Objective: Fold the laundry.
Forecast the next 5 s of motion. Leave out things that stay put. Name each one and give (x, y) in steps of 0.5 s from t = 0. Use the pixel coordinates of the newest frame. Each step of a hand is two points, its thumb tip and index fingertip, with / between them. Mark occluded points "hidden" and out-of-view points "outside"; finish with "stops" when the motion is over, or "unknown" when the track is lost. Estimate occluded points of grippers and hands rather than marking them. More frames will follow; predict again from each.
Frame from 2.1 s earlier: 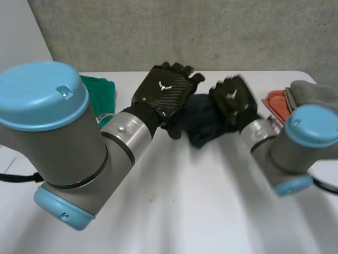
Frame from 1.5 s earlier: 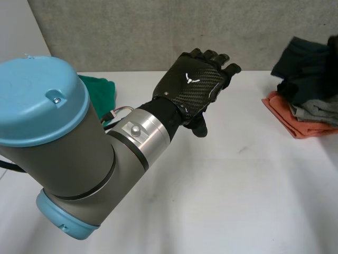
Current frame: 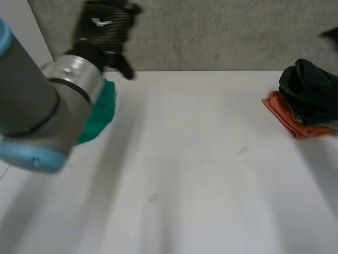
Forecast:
green towel: (72, 108) (72, 108) (76, 102) (153, 139) (182, 161) (181, 161) (177, 160) (183, 131) (204, 117) (206, 101) (183, 50)
left robot hand: (130, 76)/(139, 9) (71, 121)/(85, 94) (83, 98)/(91, 76) (177, 124)/(186, 88) (139, 157)/(155, 107) (96, 187)/(115, 146) (96, 189)/(116, 147) (108, 198)/(128, 151) (116, 175)/(128, 140) (100, 119)/(106, 95) (78, 55)/(83, 34)
right robot hand: (337, 69)/(322, 35) (261, 160)/(237, 113) (262, 164)/(240, 115) (278, 156)/(264, 105) (268, 182)/(252, 135) (253, 210)/(234, 175) (246, 201)/(228, 172) (257, 96)/(241, 72) (268, 45)/(256, 26) (277, 47)/(268, 28) (281, 34)/(278, 14)

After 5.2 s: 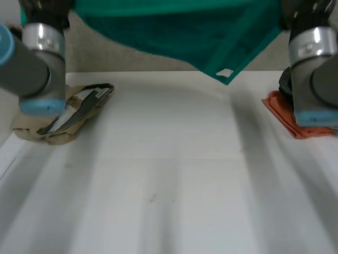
green towel: (172, 25) (167, 116) (172, 131) (182, 136) (190, 100) (191, 94) (188, 154) (190, 150) (192, 146) (192, 144) (206, 149)
left robot hand: (67, 24)/(71, 4) (86, 138)/(93, 114) (62, 162)/(76, 131) (59, 144)/(72, 115) (78, 91)/(85, 69) (72, 118)/(83, 88) (71, 189)/(88, 157) (83, 169)/(98, 137) (96, 150)/(108, 117) (102, 148)/(114, 113) (98, 151)/(110, 110)
right robot hand: (284, 27)/(283, 8) (268, 135)/(255, 109) (298, 156)/(280, 129) (322, 140)/(301, 113) (309, 92)/(297, 66) (312, 115)/(296, 85) (319, 192)/(293, 164) (308, 182)/(285, 148) (297, 171)/(276, 132) (294, 165)/(279, 135) (300, 143)/(287, 120)

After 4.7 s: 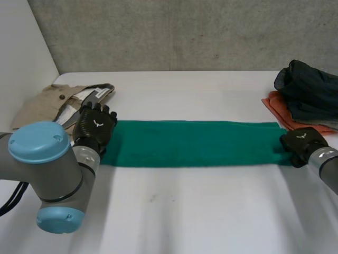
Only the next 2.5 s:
green towel: (191, 143) (217, 153) (177, 151) (180, 153) (190, 160) (180, 161)
left robot hand: (103, 151)/(115, 116) (94, 151)/(108, 105) (83, 148)/(96, 98) (137, 143)/(154, 97) (134, 147)/(150, 99) (131, 140)/(145, 89)
right robot hand: (296, 164)/(283, 141) (303, 129)/(289, 106) (143, 173)/(120, 154) (223, 171)/(202, 136) (226, 153)/(212, 123) (204, 154)/(178, 108)

